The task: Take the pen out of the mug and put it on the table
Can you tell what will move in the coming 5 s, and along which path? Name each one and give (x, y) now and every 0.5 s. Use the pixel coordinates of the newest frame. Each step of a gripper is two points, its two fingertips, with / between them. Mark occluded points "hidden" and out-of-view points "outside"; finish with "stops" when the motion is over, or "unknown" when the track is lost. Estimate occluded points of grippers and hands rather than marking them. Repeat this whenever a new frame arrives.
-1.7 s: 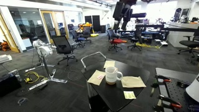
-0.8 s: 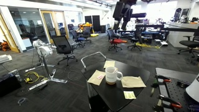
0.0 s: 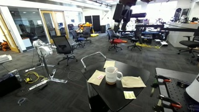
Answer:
gripper: (122, 30)/(115, 31) (120, 40)/(116, 43) (122, 44)/(121, 48) (121, 46)/(122, 51) (119, 51)/(119, 57) (120, 57)/(120, 63) (120, 57)/(120, 63) (119, 59)/(119, 65) (116, 61)/(116, 65) (115, 62)/(114, 65) (114, 64)/(113, 67)

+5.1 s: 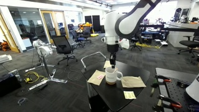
pen with orange cap: (112, 75) (112, 75) (112, 75) (112, 75) (112, 75) (112, 74) (113, 71) (113, 64) (113, 56) (113, 48) (109, 50)
gripper: (114, 65)/(113, 68) (113, 67)/(112, 70) (113, 68)/(112, 71) (114, 70)/(113, 72) (113, 70)/(113, 73) (113, 72)/(113, 73) (112, 70)/(112, 71) (113, 63)/(113, 64) (115, 53)/(115, 54) (114, 46)/(114, 47) (109, 48)/(109, 49)

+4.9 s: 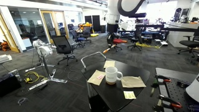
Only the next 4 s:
pen with orange cap: (109, 49) (106, 54) (103, 58) (103, 61) (103, 64) (104, 68) (104, 70) stops
gripper: (110, 47)/(110, 48) (107, 53)/(106, 53) (104, 56)/(103, 57) (104, 60)/(104, 61) (104, 64)/(104, 64) (105, 66)/(104, 67) (105, 64)/(102, 67) (105, 57)/(100, 60) (110, 48)/(104, 52)

